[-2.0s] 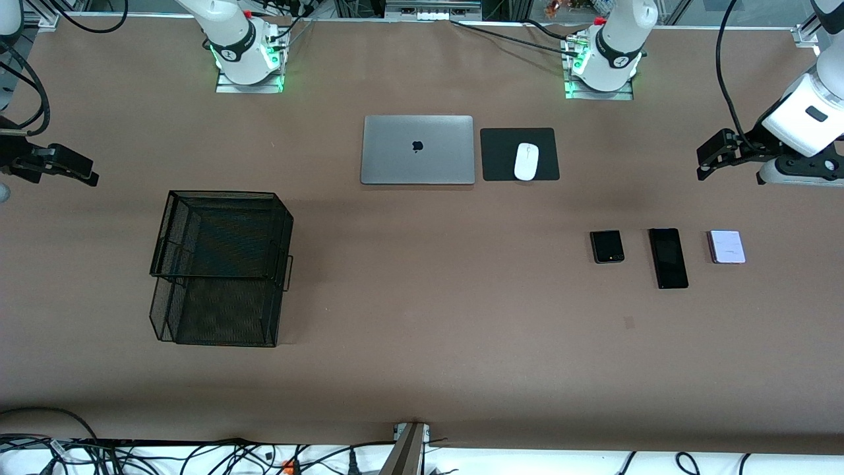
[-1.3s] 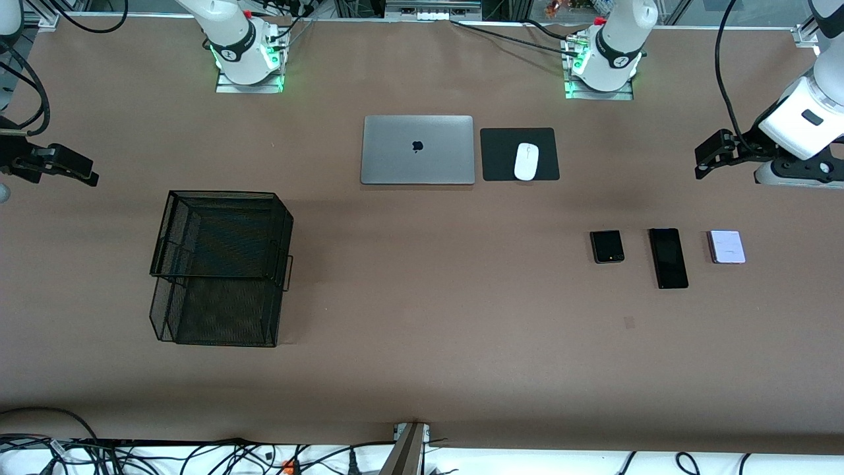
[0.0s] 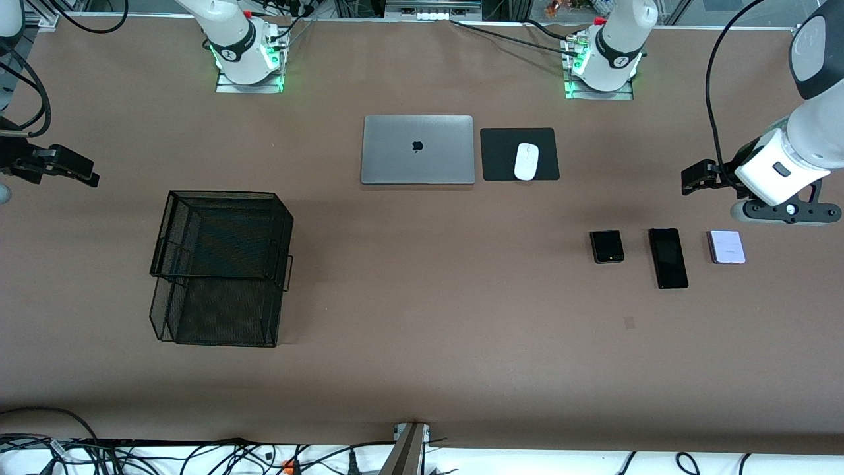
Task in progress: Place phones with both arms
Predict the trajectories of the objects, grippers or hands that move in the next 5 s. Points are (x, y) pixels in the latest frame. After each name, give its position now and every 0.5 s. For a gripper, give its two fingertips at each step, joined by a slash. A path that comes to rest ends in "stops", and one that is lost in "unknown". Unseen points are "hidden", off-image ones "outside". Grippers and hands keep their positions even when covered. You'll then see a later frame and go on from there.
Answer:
robot's left gripper: (684, 190)/(734, 193) (682, 187)/(731, 190) (660, 205)/(702, 207) (629, 233)/(666, 235) (601, 246)/(636, 247) (592, 251)/(625, 252) (590, 250)/(622, 251) (592, 251)/(619, 252) (597, 254)/(626, 256) (566, 255)/(599, 259) (488, 239)/(520, 241)

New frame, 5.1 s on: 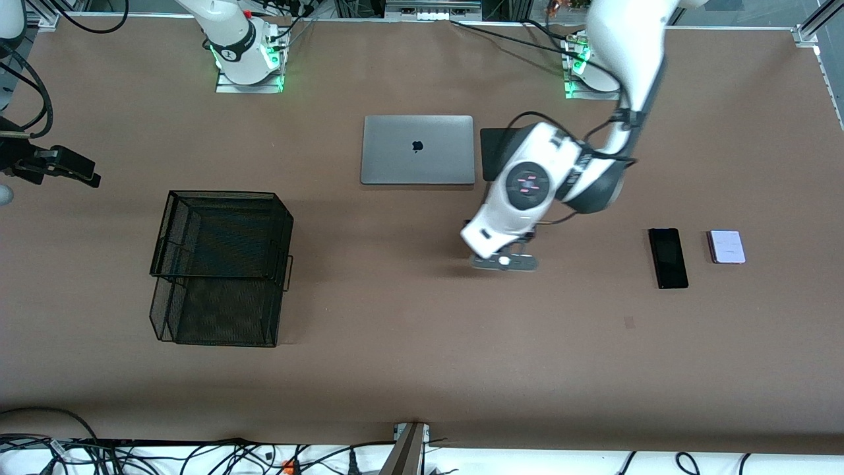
robot's left gripper: (473, 238)/(505, 239) (419, 240)/(449, 243) (399, 235)/(427, 239) (395, 238)/(428, 243) (424, 245)/(461, 246) (510, 259)/(551, 253) (599, 275)/(644, 269) (638, 270)/(683, 265) (638, 264)/(677, 263) (653, 255)/(689, 254) (648, 255)/(683, 254)
robot's right gripper: (44, 180)/(96, 183) (43, 180)/(96, 183) (43, 180)/(96, 183) (43, 180)/(96, 183) (45, 180)/(97, 183) (125, 199)/(175, 196) (287, 212)/(331, 212) (405, 204)/(444, 210) (401, 222)/(436, 227) (397, 227)/(430, 231) (399, 230)/(432, 234)

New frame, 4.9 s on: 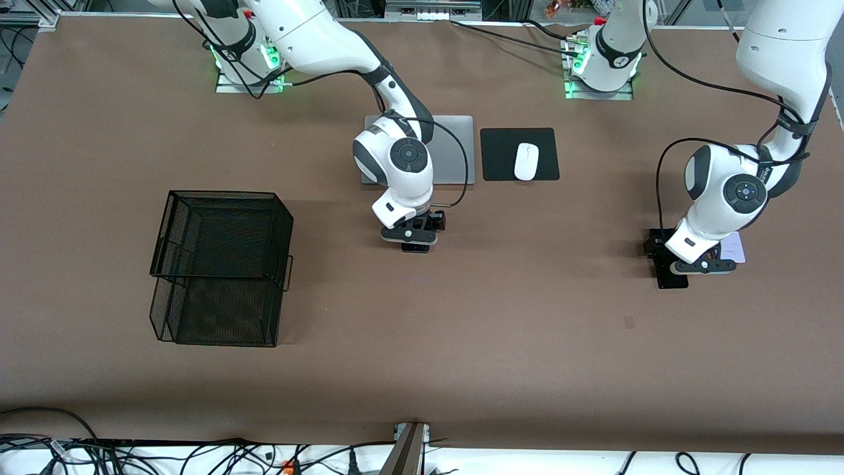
small black folded phone: (415, 236) (417, 237) (340, 233) (259, 228) (212, 229) (201, 236) (190, 243) stops
long black smartphone: (669, 257) (669, 257) (666, 260) (662, 264) (638, 258) (591, 245) (543, 232) (469, 234) (412, 227) (407, 229) (404, 231)
robot's left gripper: (650, 255)/(685, 254) (647, 256)/(680, 255) (650, 258)/(677, 257) (646, 261)/(674, 262) (648, 260)/(678, 262) (618, 245)/(649, 250) (532, 223)/(560, 233) (451, 228)/(480, 234) (393, 222)/(420, 223) (388, 223)/(416, 225) (414, 238)/(449, 238)
robot's right gripper: (398, 230)/(431, 233) (404, 233)/(431, 235) (389, 221)/(420, 226) (279, 219)/(316, 222) (154, 219)/(191, 220) (172, 232)/(205, 234) (169, 236)/(206, 240) (157, 238)/(198, 239) (131, 236)/(177, 237) (129, 236)/(176, 236) (141, 237)/(187, 238)

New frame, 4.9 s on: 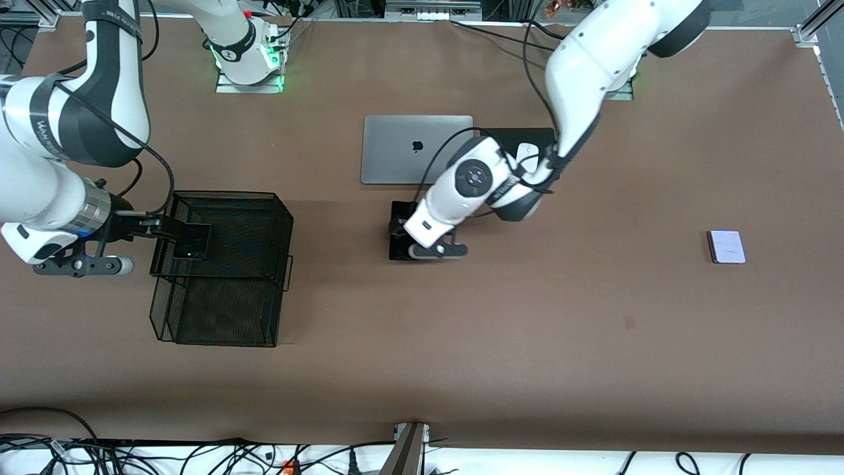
long black smartphone: (404, 231) (404, 231) (404, 231) (404, 231) (404, 231) (404, 231) (407, 233) (410, 224) (358, 207) (296, 217) (234, 229)
robot's left gripper: (397, 234)/(430, 234) (502, 239)/(541, 239) (637, 243)/(678, 243) (712, 247)/(753, 246) (717, 245)/(754, 248) (710, 243)/(744, 247) (709, 245)/(742, 249) (710, 246)/(742, 246) (709, 248)/(736, 248) (714, 244)/(742, 245) (713, 242)/(747, 240)
robot's right gripper: (133, 236)/(179, 237) (207, 241)/(250, 248) (343, 227)/(382, 235) (390, 212)/(426, 218) (385, 220)/(419, 226) (389, 223)/(421, 228) (395, 225)/(422, 229) (396, 216)/(425, 220) (347, 191)/(382, 195) (222, 207)/(257, 207) (212, 221)/(244, 220)

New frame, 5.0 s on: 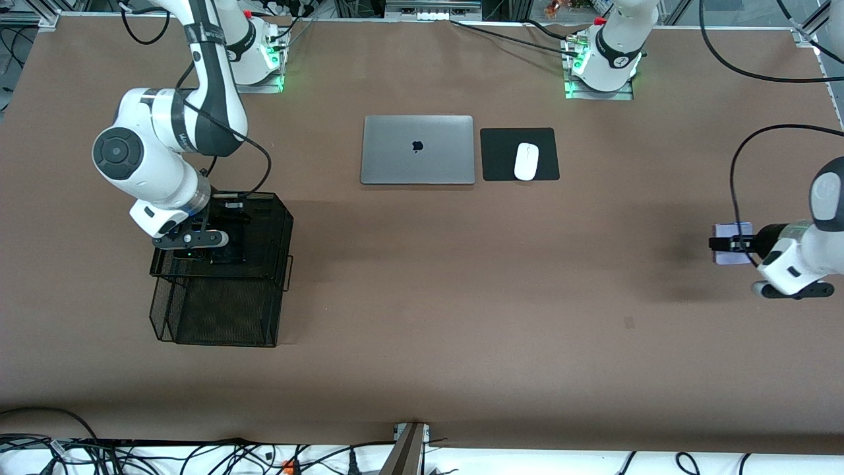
lilac folded phone: (733, 243) (648, 249) (547, 257) (464, 258) (417, 250) (404, 247) stops
robot's left gripper: (711, 242)/(745, 241) (642, 246)/(676, 249) (527, 255)/(557, 258) (439, 258)/(466, 260) (396, 247)/(421, 251) (388, 244)/(418, 248) (431, 246)/(465, 249) (533, 239)/(575, 243) (638, 211)/(691, 216) (690, 208)/(744, 212) (693, 178)/(746, 181)
robot's right gripper: (213, 222)/(245, 221) (230, 231)/(261, 230) (216, 232)/(255, 232) (170, 209)/(214, 209) (150, 201)/(197, 201) (151, 202)/(199, 203) (158, 203)/(206, 203) (235, 211)/(280, 216) (346, 202)/(386, 212) (388, 216)/(425, 225) (388, 232)/(421, 240)

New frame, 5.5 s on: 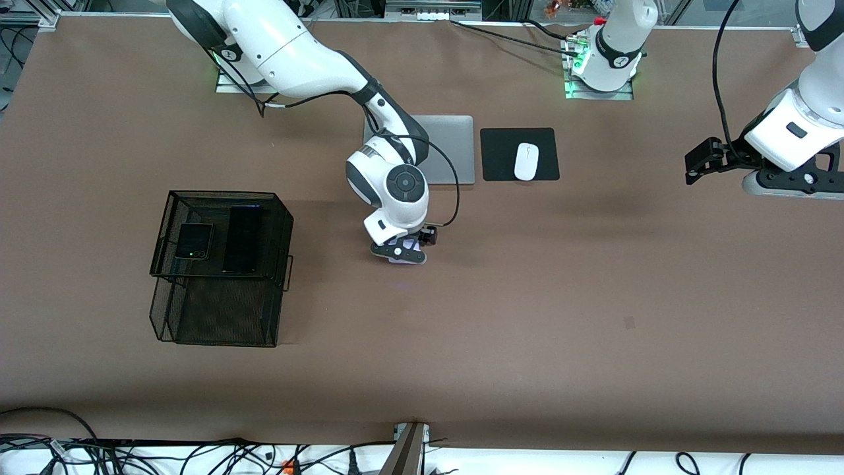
lilac folded phone: (404, 247) (406, 248) (391, 238) (261, 279) (205, 315) (216, 321) stops
robot's right gripper: (389, 236)/(421, 244) (392, 242)/(421, 247) (366, 225)/(401, 231) (238, 262)/(277, 263) (179, 300)/(215, 299) (202, 313)/(235, 312) (194, 311)/(232, 312) (140, 289)/(186, 290) (69, 201)/(122, 208) (38, 176)/(94, 181) (43, 177)/(98, 180)

